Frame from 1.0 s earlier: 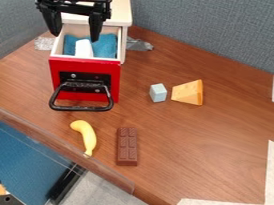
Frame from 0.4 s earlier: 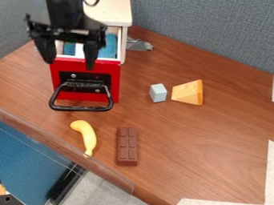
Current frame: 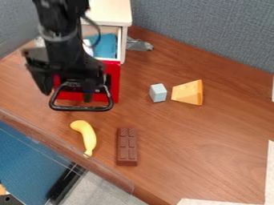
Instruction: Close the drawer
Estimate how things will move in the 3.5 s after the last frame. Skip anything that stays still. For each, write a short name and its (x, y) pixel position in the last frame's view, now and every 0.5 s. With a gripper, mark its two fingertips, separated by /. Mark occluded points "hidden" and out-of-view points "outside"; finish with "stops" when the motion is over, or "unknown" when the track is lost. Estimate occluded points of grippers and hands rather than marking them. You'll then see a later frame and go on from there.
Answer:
red drawer with black handle: (85, 67) (85, 67) (85, 67) (87, 61) (90, 51) (91, 45) stops
yellow toy banana: (86, 136) (86, 136) (86, 136) (80, 136) stops
black robot gripper: (47, 95)/(87, 102) (55, 119)/(94, 124) (56, 127)/(94, 130) (57, 119)/(92, 121) (62, 98)/(94, 99) (65, 84)/(96, 84) (65, 85)/(95, 85) (57, 74)/(91, 72)

